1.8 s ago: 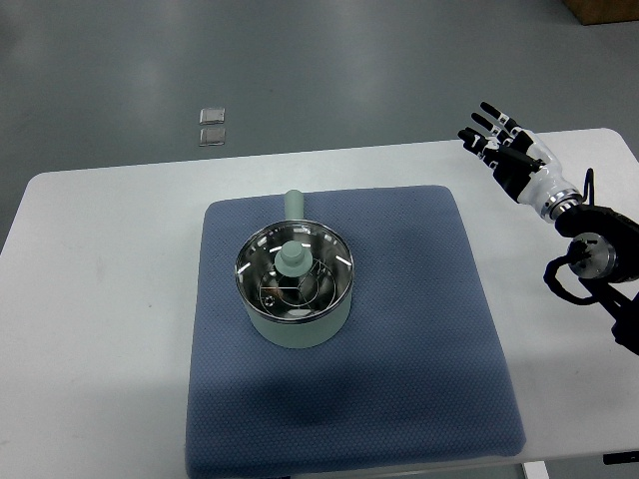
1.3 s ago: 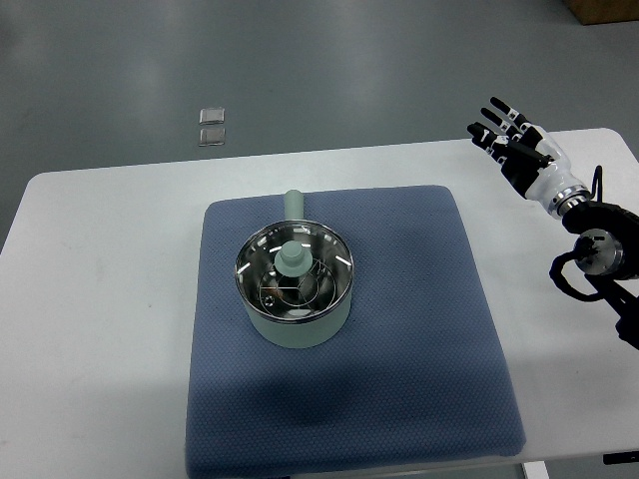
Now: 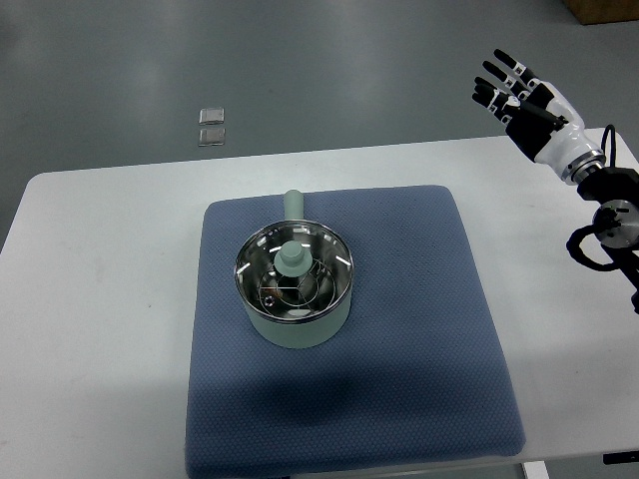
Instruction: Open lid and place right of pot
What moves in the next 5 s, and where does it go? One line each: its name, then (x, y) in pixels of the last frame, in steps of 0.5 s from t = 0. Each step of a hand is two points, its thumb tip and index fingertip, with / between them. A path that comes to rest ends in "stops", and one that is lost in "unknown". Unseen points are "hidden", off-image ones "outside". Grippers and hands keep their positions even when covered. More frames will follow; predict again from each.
white and black robot hand: (474, 96)/(476, 80) (462, 31)/(460, 5) (374, 162)/(315, 67) (334, 231)/(247, 170) (321, 248)/(229, 209) (323, 255)/(229, 228) (328, 260)/(242, 233) (321, 260)/(250, 241) (313, 259)/(256, 248) (308, 259)/(261, 252) (303, 259)/(266, 255)

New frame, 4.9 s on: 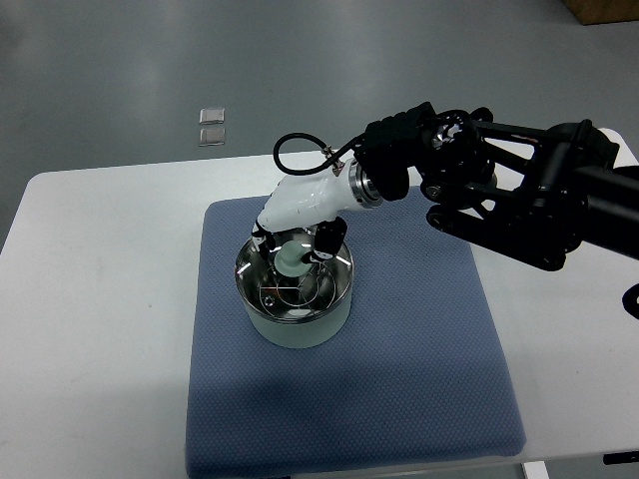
glass lid with green knob: (295, 269) (295, 269) (295, 268) (296, 267) (296, 267) (294, 267) (339, 225) (394, 177) (423, 227) (428, 260) (426, 263)
white and black robot hand: (304, 259)/(266, 254) (302, 259)/(270, 257) (302, 258)/(274, 257) (303, 256)/(278, 255) (303, 256)/(278, 255) (302, 256)/(277, 255) (349, 213)/(324, 209) (406, 165)/(382, 155) (431, 217)/(409, 210) (437, 254)/(408, 242) (436, 215)/(392, 167)

